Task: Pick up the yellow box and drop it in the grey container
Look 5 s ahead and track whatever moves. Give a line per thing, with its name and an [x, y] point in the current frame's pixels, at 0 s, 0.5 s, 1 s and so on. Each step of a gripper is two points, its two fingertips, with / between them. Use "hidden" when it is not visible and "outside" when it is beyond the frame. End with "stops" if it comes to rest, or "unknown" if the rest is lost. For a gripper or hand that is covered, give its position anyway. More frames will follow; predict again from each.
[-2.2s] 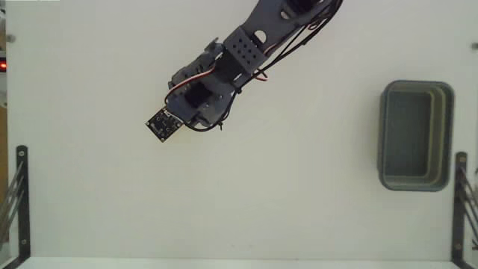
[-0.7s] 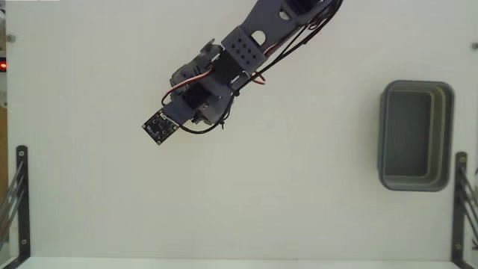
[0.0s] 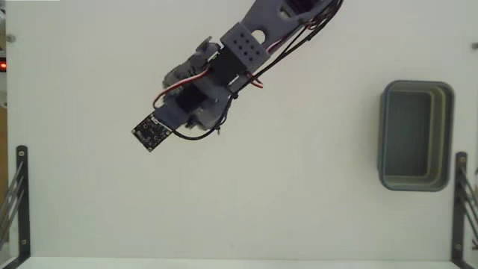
yellow box: hidden hidden hidden hidden hidden hidden [264, 182] [323, 188] [359, 177] [396, 166] [426, 157]
gripper: [182, 122]/[191, 114] [180, 122]/[189, 115] [177, 124]/[187, 116] [175, 125]/[185, 116] [177, 127]/[188, 119] [212, 155]/[220, 144] [276, 184]/[280, 172] [345, 191]/[344, 178] [408, 174]/[402, 162] [442, 155]/[434, 144] [447, 153]/[438, 142]

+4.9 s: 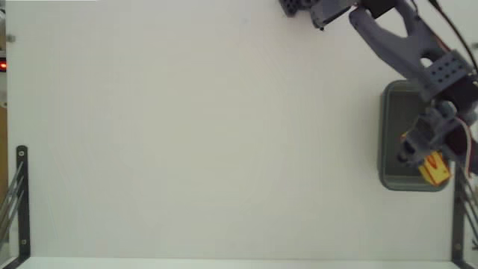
yellow box: [426, 157] [428, 156] [431, 154] [432, 153] [416, 148] [406, 146] stops
gripper: [447, 153]/[438, 142] [447, 153]/[439, 142] [447, 153]/[439, 142] [450, 150]/[404, 92] [450, 150]/[404, 93] [450, 150]/[404, 93] [450, 150]/[404, 93] [450, 150]/[404, 93] [449, 149]/[403, 92] [435, 150]/[393, 90] [406, 148]/[373, 84]

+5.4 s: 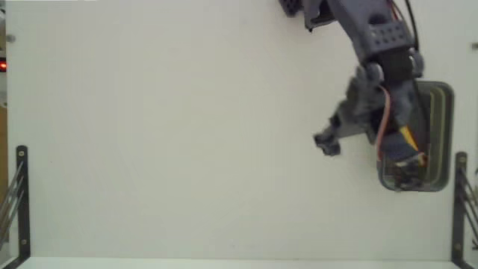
gripper: [376, 142]/[354, 77] [347, 129]/[337, 64] [330, 119]/[328, 56] [326, 115]/[325, 54] stops

